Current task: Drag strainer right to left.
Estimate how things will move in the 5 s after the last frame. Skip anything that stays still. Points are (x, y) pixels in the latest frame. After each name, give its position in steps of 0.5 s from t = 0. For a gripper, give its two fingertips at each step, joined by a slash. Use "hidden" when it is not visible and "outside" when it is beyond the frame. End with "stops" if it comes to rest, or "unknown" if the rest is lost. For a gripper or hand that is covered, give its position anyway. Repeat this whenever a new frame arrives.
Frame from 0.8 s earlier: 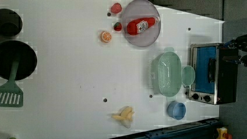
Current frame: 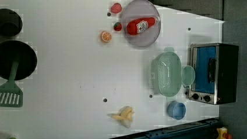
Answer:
green oval strainer: (166, 74) (166, 74) (166, 74) (166, 74) (165, 74) (158, 72) (147, 75) (137, 77) (127, 78) (118, 78) (107, 79)
black robot gripper: outside (187, 70)/(193, 88) (168, 66)/(172, 82) (159, 66)/(161, 81) (157, 67)/(158, 82) (149, 64)/(150, 80) (138, 65)/(140, 83) (125, 67)/(127, 87) (115, 66)/(116, 86) (105, 65)/(105, 84) (93, 67)/(94, 86)

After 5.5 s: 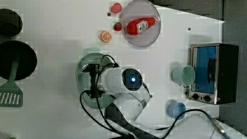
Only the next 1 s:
black robot gripper: (83, 71)/(85, 92) (118, 65)/(125, 87) (139, 61)/(149, 83)

